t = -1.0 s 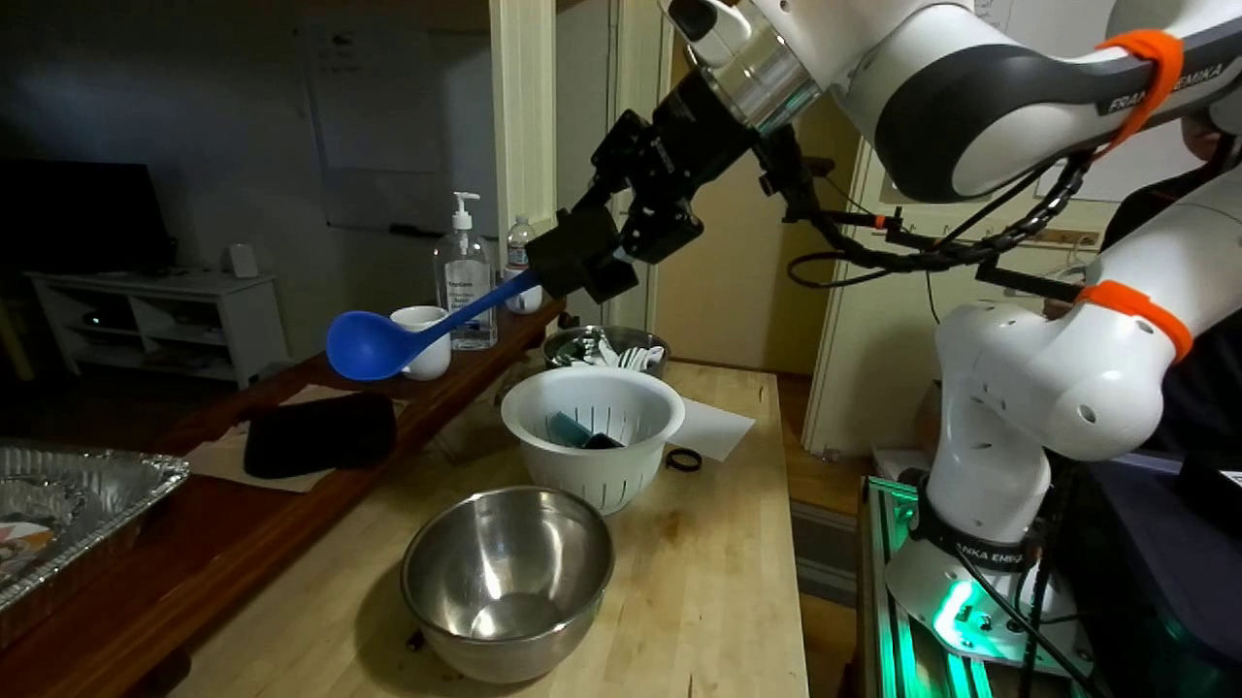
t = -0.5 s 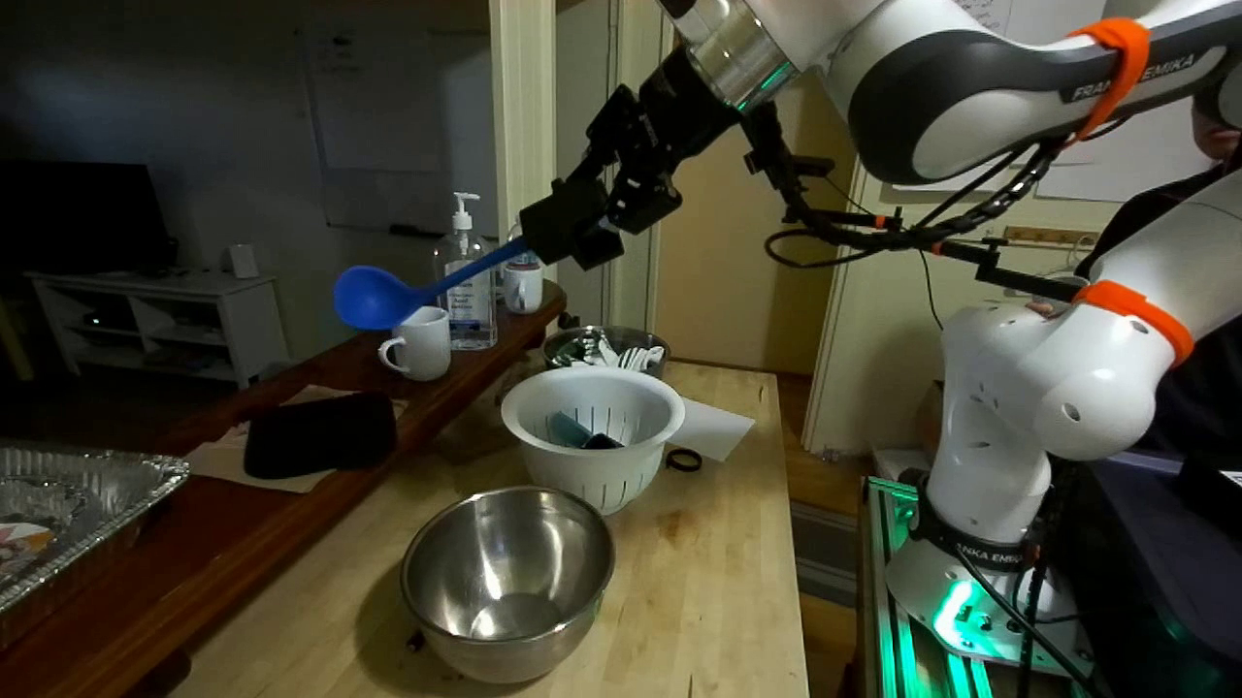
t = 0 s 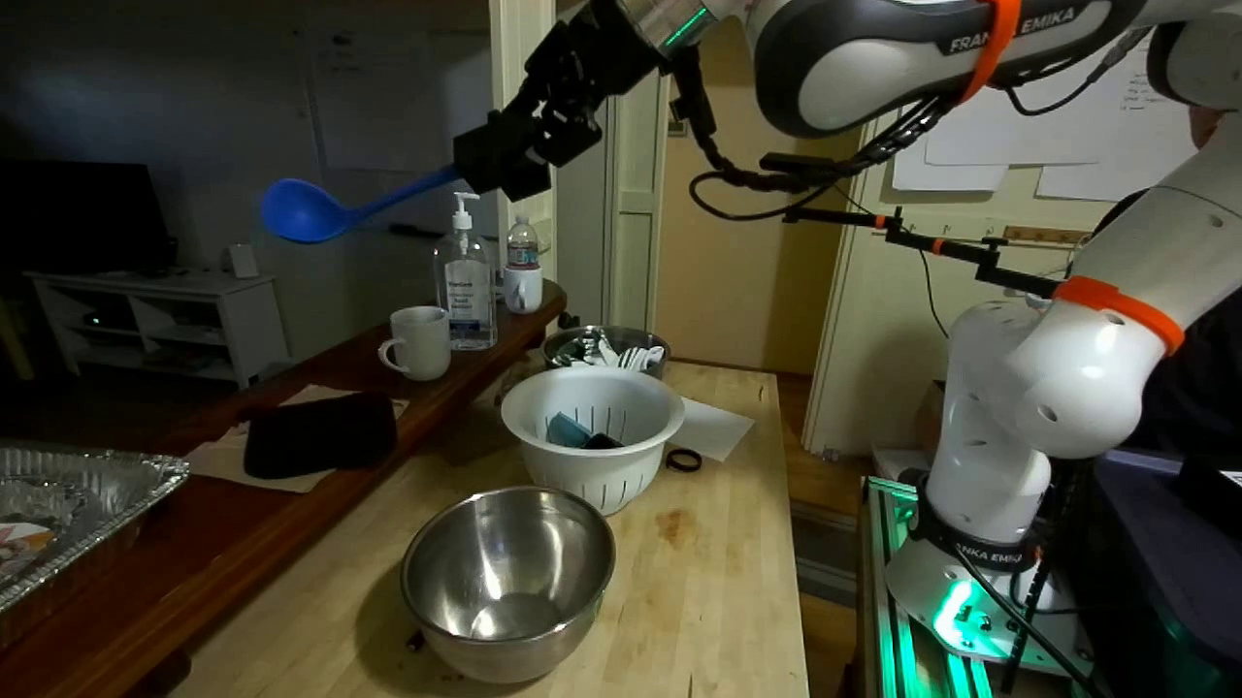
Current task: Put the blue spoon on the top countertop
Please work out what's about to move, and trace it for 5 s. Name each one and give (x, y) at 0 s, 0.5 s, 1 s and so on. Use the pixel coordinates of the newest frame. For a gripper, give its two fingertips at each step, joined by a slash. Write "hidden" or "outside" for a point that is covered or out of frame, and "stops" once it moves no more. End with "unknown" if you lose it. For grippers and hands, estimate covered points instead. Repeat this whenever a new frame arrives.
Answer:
blue ladle with black grip block: (402, 194) (373, 189) (345, 185) (325, 249) (306, 325) (270, 367) (241, 394) (240, 401) (252, 395) (250, 398) (246, 407)
black pad: (320, 434) (320, 434) (320, 434) (311, 434) (301, 433) (267, 444) (232, 461) (219, 463) (215, 457) stops
brown paper sheet: (295, 438) (295, 438) (295, 438) (286, 438) (276, 438) (247, 453) (223, 477) (214, 481) (209, 471) stops
gripper: (507, 121)/(513, 165) (475, 109)/(479, 151) (457, 119)/(457, 157) (383, 185)/(379, 219) (354, 243)/(349, 275) (346, 262)/(339, 292) (337, 303)/(337, 326) (378, 296)/(375, 317) (380, 311)/(381, 333) (383, 335)/(383, 355) (388, 350)/(388, 369)

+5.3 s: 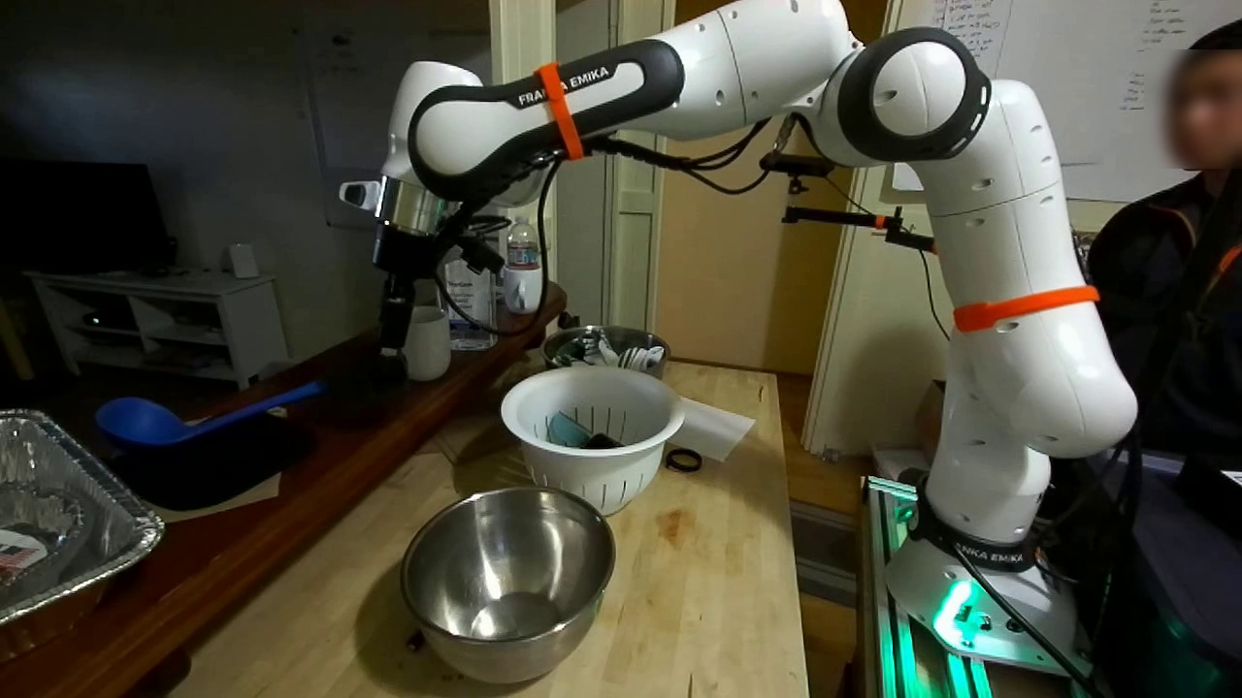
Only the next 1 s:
gripper: (387, 354)/(387, 372) (378, 350)/(377, 370) (362, 314)/(361, 340)

